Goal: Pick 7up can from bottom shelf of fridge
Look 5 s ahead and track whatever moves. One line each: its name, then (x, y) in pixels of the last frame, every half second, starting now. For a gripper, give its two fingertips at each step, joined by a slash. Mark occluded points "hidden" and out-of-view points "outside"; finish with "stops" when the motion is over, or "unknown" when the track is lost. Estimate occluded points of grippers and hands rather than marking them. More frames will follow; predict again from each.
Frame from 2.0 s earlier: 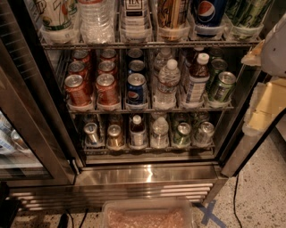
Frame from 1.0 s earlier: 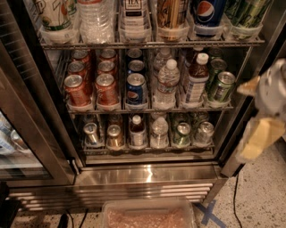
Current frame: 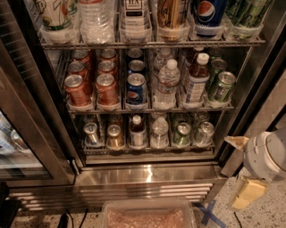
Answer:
robot gripper: (225, 138)/(232, 209) (228, 149)/(230, 217) (230, 161)/(227, 224) (227, 159)/(220, 215) (221, 155)/(213, 207) (222, 152)/(208, 193) (223, 149)/(204, 179) (227, 146)/(203, 170) (230, 145)/(200, 168) (231, 145)/(199, 166) (230, 145)/(198, 163)

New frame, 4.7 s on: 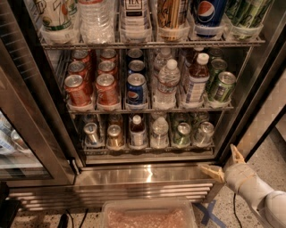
robot gripper: (231, 145)/(198, 166) (230, 145)/(198, 162) (226, 144)/(196, 158) (222, 142)/(194, 153) (219, 138)/(193, 148) (217, 134)/(192, 143) (216, 132)/(191, 139) (215, 129)/(191, 136) (215, 129)/(192, 135) (215, 129)/(193, 133) (214, 128)/(193, 133)

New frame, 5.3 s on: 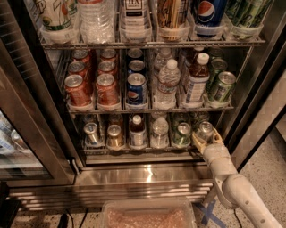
7up can: (203, 133) (203, 131) (203, 126) (207, 125) (212, 130) (213, 141) (216, 143) (203, 148) (187, 146) (173, 143) (162, 145)
green soda can: (199, 121) (199, 121) (199, 121) (200, 122) (201, 126) (203, 131) (204, 133) stops
robot gripper: (214, 128)/(193, 133) (213, 127)/(192, 132) (214, 123)/(193, 127) (218, 121)/(196, 127) (223, 125)/(201, 134) (222, 134)/(202, 147) (224, 136)/(205, 150) (209, 138)/(193, 157) (191, 135)/(177, 155) (178, 132)/(165, 155) (167, 132)/(158, 161)

